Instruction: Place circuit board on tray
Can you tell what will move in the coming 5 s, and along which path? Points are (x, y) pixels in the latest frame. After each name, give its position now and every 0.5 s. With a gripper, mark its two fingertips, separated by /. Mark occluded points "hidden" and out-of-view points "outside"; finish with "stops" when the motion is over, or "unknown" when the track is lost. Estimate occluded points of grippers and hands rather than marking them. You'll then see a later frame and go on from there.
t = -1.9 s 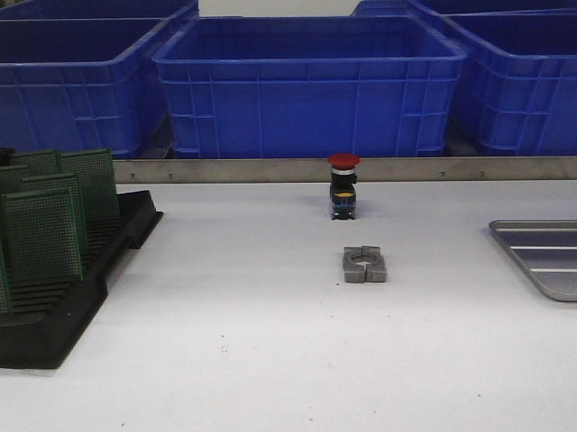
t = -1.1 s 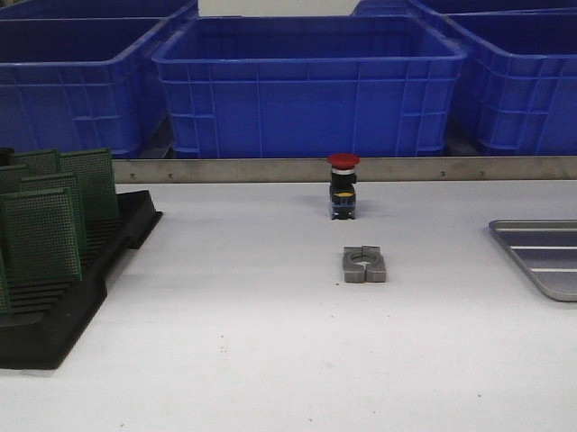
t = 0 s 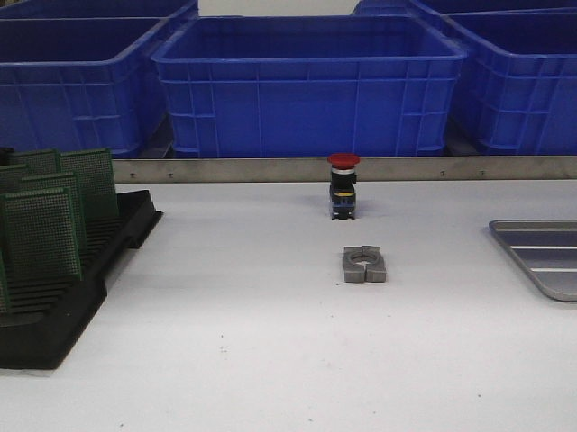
green circuit board: (4, 281) (4, 281) (4, 281) (4, 281) (7, 264) (63, 195) (169, 149) (285, 141) stops
robot's left gripper: outside outside outside outside outside (12, 192)/(11, 193) (196, 138)/(195, 138) (265, 136)/(264, 136) stops

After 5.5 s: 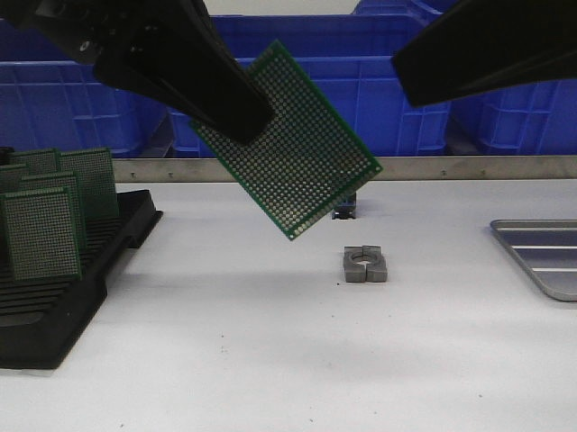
green circuit board: (286, 140) (284, 143) (285, 145) (334, 146) (515, 163) (573, 198) (572, 256) stops
green circuit board: (41, 236) (41, 236) (41, 236) (41, 236) (41, 236) (41, 236) (41, 236) (41, 236) (41, 236) (74, 211) (129, 170)
robot's left gripper: (266, 134)/(266, 134) (266, 134)/(266, 134) (268, 134)/(267, 135) (277, 109)/(277, 130) (276, 105)/(279, 127) (276, 105)/(279, 127) (261, 122)/(257, 152) (85, 168)/(55, 211) (53, 184)/(28, 225) (54, 245)/(36, 270) (70, 178)/(70, 178)
robot's right gripper: (392, 73)/(419, 56) (302, 153)/(324, 152) (305, 158)/(306, 158) (329, 152)/(330, 153) (571, 162)/(572, 162) outside outside outside outside outside outside

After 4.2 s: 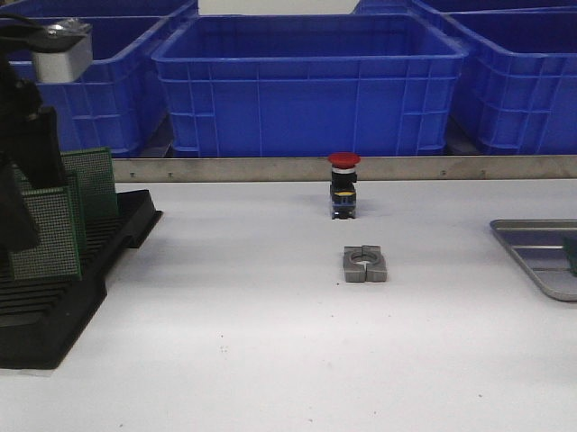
green circuit board: (41, 236) (96, 195) (150, 153) (208, 140) (269, 145) (340, 157) (429, 180) (518, 202) (563, 233) (563, 245) (563, 257)
robot's left gripper: (64, 216)/(40, 256) (44, 247)/(40, 252) (131, 137)/(131, 138) (250, 137)/(250, 137) (312, 135)/(311, 136) (318, 129)/(317, 129) (305, 113)/(298, 126) (248, 96)/(244, 107) (248, 96)/(244, 107) (246, 98)/(242, 109) (171, 142)/(171, 142)
robot's right gripper: outside outside outside (394, 212)/(410, 189) (299, 188)/(321, 168) (304, 155)/(304, 154) (320, 161)/(321, 161) (500, 193)/(501, 193) outside outside outside

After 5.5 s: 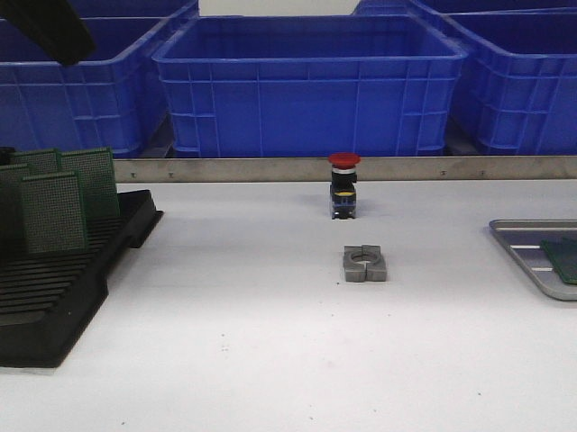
robot's left gripper: (82, 66)/(82, 66) outside outside outside outside outside outside stops

